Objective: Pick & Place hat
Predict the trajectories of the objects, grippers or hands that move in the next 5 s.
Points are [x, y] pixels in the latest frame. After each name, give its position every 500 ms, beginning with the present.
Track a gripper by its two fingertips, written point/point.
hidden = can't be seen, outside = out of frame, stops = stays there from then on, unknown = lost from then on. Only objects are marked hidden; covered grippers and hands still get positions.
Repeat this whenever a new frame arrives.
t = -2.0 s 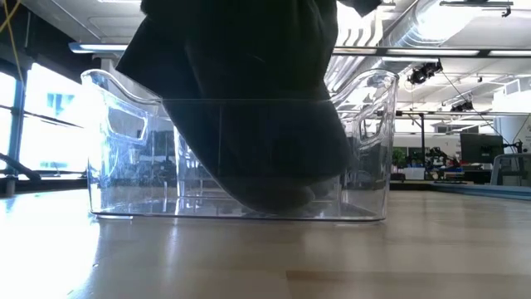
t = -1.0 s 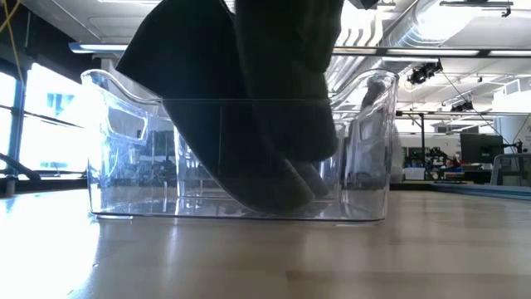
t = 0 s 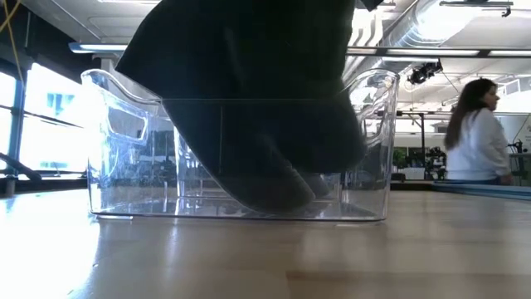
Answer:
dark green baseball cap: [291, 67] [256, 96] [252, 98] [248, 100] [244, 101] [247, 101] [250, 100] [253, 100] [251, 100] [246, 101] [246, 101]
black baseball cap: [211, 96] [211, 96] [210, 97] [209, 97] [207, 98] [213, 96] [218, 93] [222, 92] [217, 94] [209, 98] [209, 98]
robot's left gripper: outside outside outside outside [164, 35]/[164, 35] [248, 4]/[249, 4] [236, 10]/[236, 10] [243, 2]/[243, 2] outside outside outside
robot's right gripper: outside outside/[266, 0] [238, 31]/[233, 34] outside [307, 67]/[306, 70] [280, 84]/[280, 84] [289, 37]/[288, 49] [266, 75]/[268, 82] [289, 66]/[290, 73] [290, 90]/[292, 96] outside

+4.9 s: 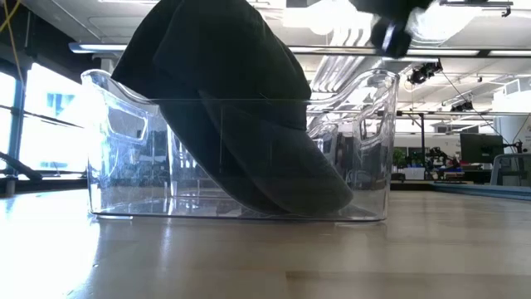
robot's left gripper: outside outside outside outside outside outside outside [182, 9]/[182, 9] [137, 23]/[137, 23] [129, 44]/[129, 44] [130, 52]/[130, 51]
robot's right gripper: [351, 9]/[350, 17] outside outside [459, 18]/[459, 19] [441, 49]/[441, 49] [437, 56]/[437, 56] stops

